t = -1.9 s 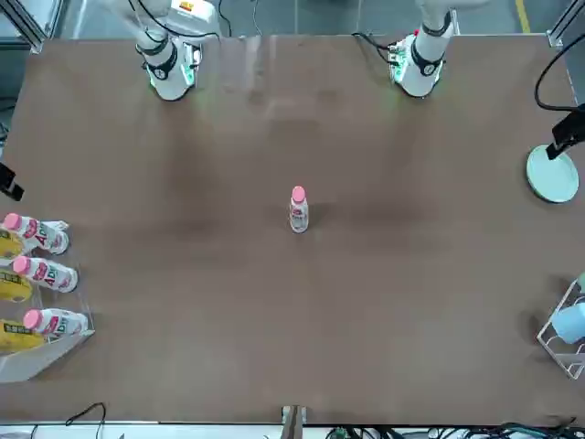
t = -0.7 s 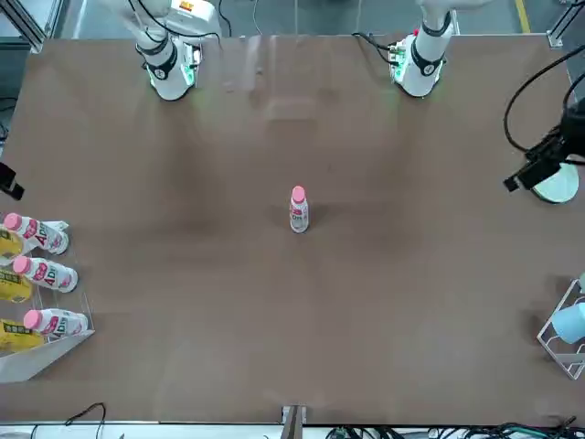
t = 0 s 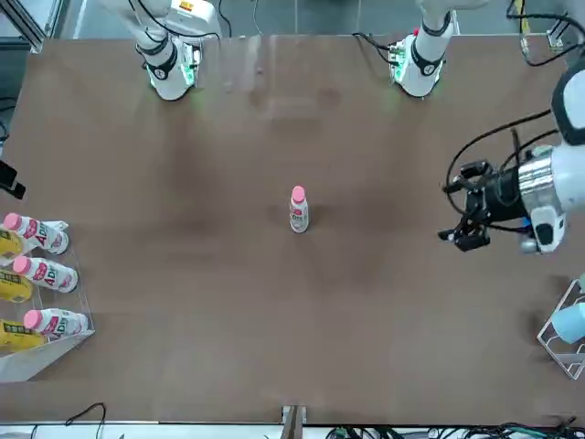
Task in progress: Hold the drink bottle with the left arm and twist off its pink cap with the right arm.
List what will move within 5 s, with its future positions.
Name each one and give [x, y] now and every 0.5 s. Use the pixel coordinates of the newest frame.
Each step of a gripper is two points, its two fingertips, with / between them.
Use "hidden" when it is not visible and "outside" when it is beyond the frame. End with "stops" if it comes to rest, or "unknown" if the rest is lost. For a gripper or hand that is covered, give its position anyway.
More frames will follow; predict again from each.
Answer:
left gripper: [22, 197]/[2, 187] [26, 197]/[3, 187] [26, 196]/[3, 186] [28, 195]/[3, 185] [29, 193]/[3, 184] [27, 194]/[3, 185] [37, 190]/[2, 186] [54, 186]/[11, 186] [74, 186]/[31, 187] [83, 187]/[41, 190] [92, 187]/[50, 193]
right gripper: [440, 235]/[444, 189] [395, 271]/[394, 224] [385, 285]/[382, 239] [365, 297]/[361, 253] [331, 290]/[329, 249] [332, 275]/[335, 234] [327, 255]/[333, 217] [320, 236]/[329, 200] [319, 229]/[327, 195] [315, 233]/[323, 200] [308, 233]/[314, 200]

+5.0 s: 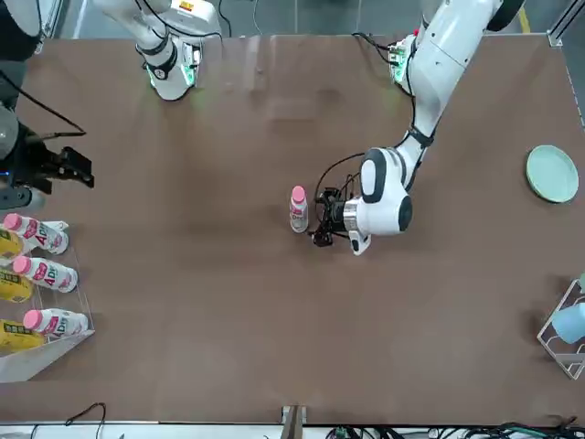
left gripper: [92, 187]/[50, 193] [112, 190]/[70, 198] [151, 188]/[112, 201] [198, 181]/[164, 198] [236, 177]/[203, 193] [273, 187]/[240, 194] [294, 190]/[261, 194] [308, 190]/[276, 194] [313, 190]/[281, 193] stops
right gripper: [308, 233]/[314, 200] [304, 237]/[310, 204] [304, 241]/[309, 209] [304, 239]/[309, 207] [303, 234]/[309, 203] [300, 230]/[305, 199] [299, 227]/[304, 198] [297, 225]/[302, 200] [297, 224]/[301, 203] stops

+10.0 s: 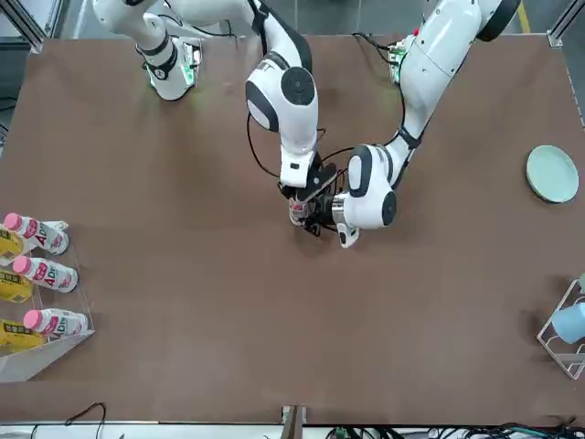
left gripper: [304, 187]/[293, 196] [304, 186]/[292, 198] [308, 181]/[286, 202] [309, 183]/[281, 197] [311, 189]/[280, 189] [311, 192]/[280, 183] [310, 192]/[280, 181] [308, 191]/[283, 181] [305, 190]/[288, 183] stops

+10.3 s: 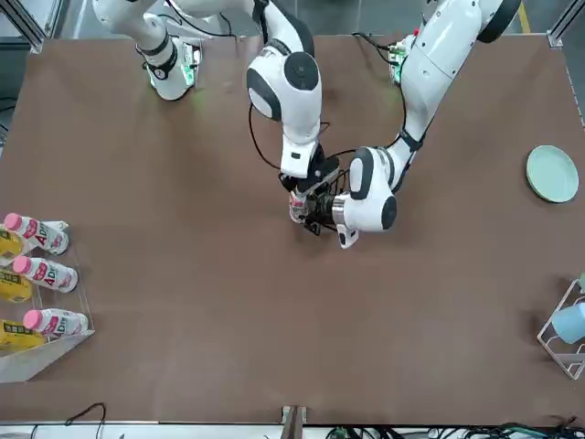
left gripper: [304, 177]/[294, 187] [289, 186]/[277, 194] [240, 222]/[229, 230] [224, 228]/[212, 235] [229, 228]/[218, 235] [233, 225]/[214, 237] [226, 214]/[200, 228] [182, 194]/[147, 202] [133, 182]/[92, 183] [93, 176]/[50, 175] [69, 172]/[25, 170]
right gripper: [298, 218]/[300, 200] [298, 218]/[300, 200] [298, 218]/[301, 199] [301, 219]/[306, 194] [306, 223]/[315, 192] [312, 223]/[323, 193] [321, 226]/[334, 197] [337, 230]/[353, 204] [365, 233]/[380, 213] [398, 235]/[411, 223] [418, 237]/[430, 229]

